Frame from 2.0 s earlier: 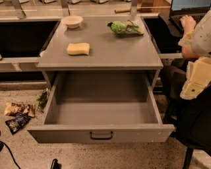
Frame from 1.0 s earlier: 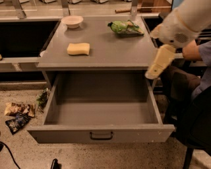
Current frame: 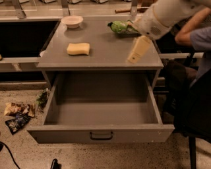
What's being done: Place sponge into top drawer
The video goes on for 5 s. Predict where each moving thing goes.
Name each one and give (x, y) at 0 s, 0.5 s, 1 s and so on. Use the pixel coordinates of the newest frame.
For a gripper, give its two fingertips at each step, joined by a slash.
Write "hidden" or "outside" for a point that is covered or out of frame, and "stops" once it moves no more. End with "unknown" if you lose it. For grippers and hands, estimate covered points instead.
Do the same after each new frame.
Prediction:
robot gripper: (130, 63)/(133, 25) (116, 54)/(125, 21) (101, 48)/(112, 18) (96, 48)/(108, 17) (91, 50)/(102, 18) (83, 54)/(95, 26) (78, 56)/(93, 30) (76, 56)/(91, 31) (74, 56)/(90, 32) (73, 56)/(87, 36) (74, 55)/(83, 40)

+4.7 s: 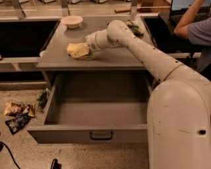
yellow sponge: (78, 49) (79, 49) (79, 44) (79, 40) (79, 41) (80, 44) (82, 55) (82, 66) (84, 73) (86, 85) (88, 94)
robot gripper: (73, 56)/(86, 38) (74, 54)/(82, 41) (75, 49)/(81, 38) (75, 44)/(80, 34) (75, 46)/(80, 34) (76, 49)/(79, 36) (77, 61)/(80, 47) (78, 72)/(81, 58) (79, 79)/(82, 65) (81, 90)/(85, 77) (84, 99)/(88, 87)

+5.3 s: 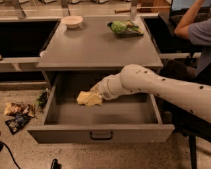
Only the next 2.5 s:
yellow sponge: (89, 98) (96, 100) (100, 101) (104, 101) (106, 101) (107, 103)
robot gripper: (85, 103)/(90, 91) (91, 104)/(97, 93) (96, 105)/(102, 95) (100, 105)/(105, 95) (102, 105)/(114, 90) (102, 107)/(121, 87)

